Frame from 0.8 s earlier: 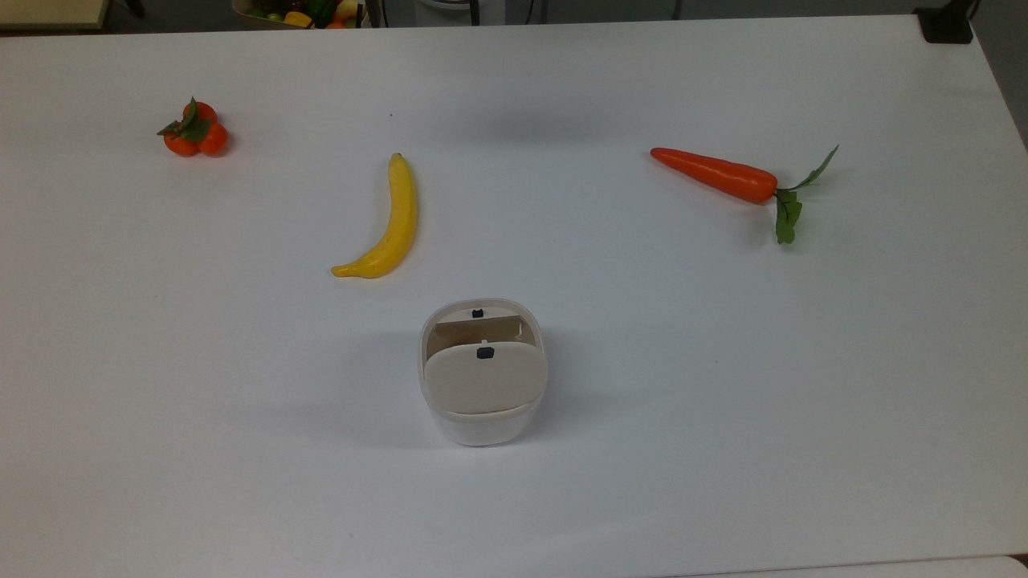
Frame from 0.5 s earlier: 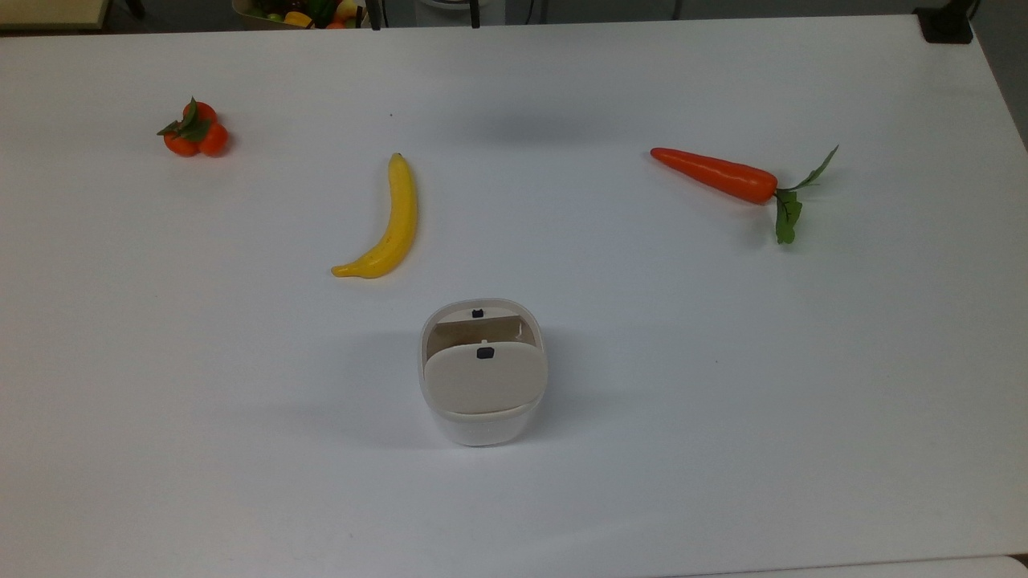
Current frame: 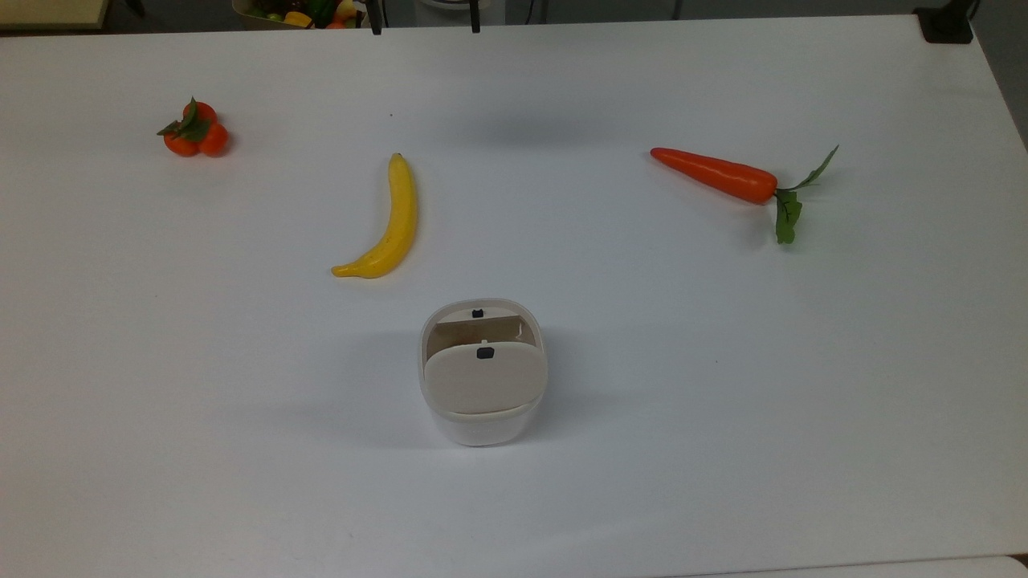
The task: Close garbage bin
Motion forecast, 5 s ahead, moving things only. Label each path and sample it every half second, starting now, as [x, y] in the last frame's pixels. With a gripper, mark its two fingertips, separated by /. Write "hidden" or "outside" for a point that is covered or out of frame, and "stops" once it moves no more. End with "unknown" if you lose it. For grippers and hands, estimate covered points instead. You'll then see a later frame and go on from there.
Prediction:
gripper: [383, 34]/[471, 32] [398, 53]/[464, 51] [434, 70]/[435, 70] [440, 124]/[441, 124] [436, 193]/[437, 193] [462, 253]/[463, 253] [482, 316]/[482, 316] [490, 358]/[491, 358] [487, 363]/[488, 363] [483, 361]/[484, 361] [482, 344]/[483, 344]

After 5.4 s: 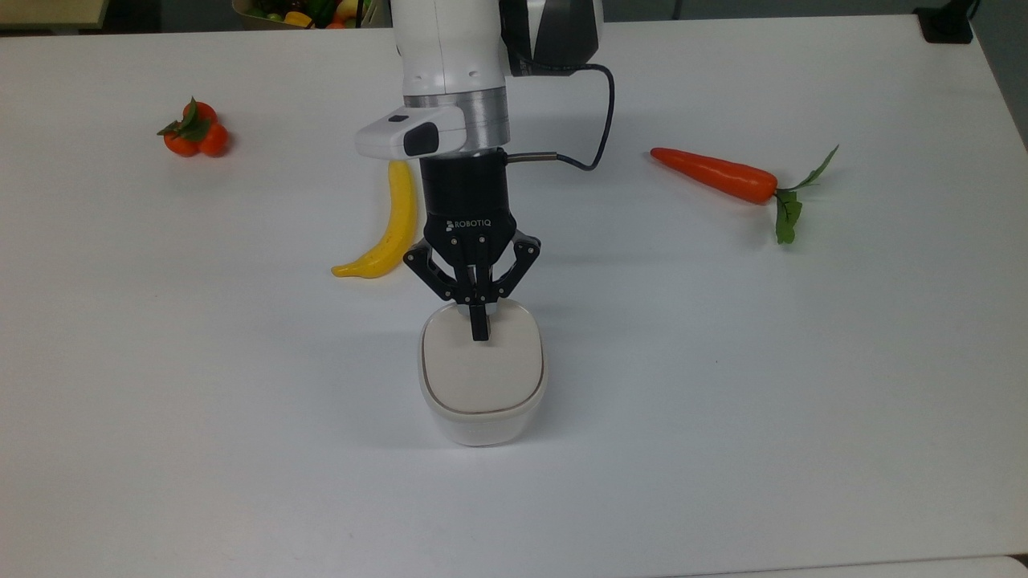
gripper: [482, 340]/[483, 340] [486, 333]/[487, 333] [488, 328]/[489, 328] [488, 328]/[489, 328] [487, 328]/[487, 327] [468, 295]/[469, 295] [446, 170]/[472, 167] [408, 56]/[496, 43] outside [397, 20]/[486, 22] [402, 53]/[491, 52]

